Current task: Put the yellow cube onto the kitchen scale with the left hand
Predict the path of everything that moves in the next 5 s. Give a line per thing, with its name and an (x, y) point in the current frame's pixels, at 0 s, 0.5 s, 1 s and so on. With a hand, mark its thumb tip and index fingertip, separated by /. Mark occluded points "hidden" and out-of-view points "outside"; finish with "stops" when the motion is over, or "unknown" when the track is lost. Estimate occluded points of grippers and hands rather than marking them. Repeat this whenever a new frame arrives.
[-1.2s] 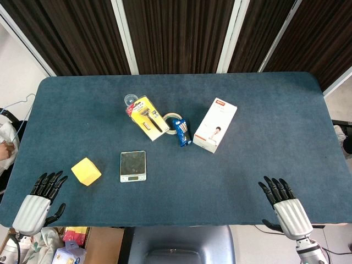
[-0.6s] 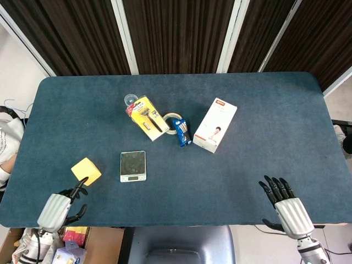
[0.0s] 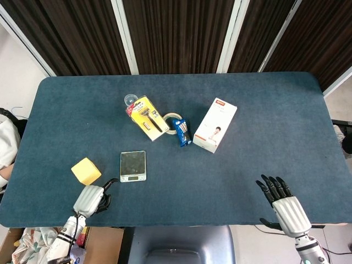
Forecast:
yellow cube: (86, 172) (86, 172) (86, 172) (86, 172) (86, 172) (86, 172) (86, 172) (87, 170) (98, 161) (125, 158) (132, 156)
left robot hand: (109, 195)/(118, 180) (114, 194)/(122, 180) (114, 194)/(123, 179) (114, 194)/(123, 179) (115, 195)/(124, 180) (108, 183)/(112, 160) (100, 181)/(101, 155) (94, 179)/(93, 153) (103, 167)/(101, 146) (129, 165)/(130, 143) (134, 165)/(135, 140)

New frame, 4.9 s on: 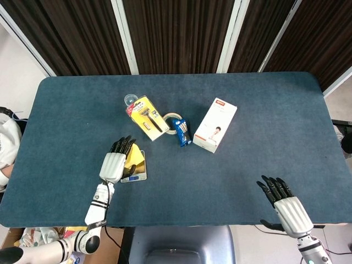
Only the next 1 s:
left robot hand: (135, 165)/(135, 140) (132, 167)/(134, 141) (76, 191)/(75, 163)

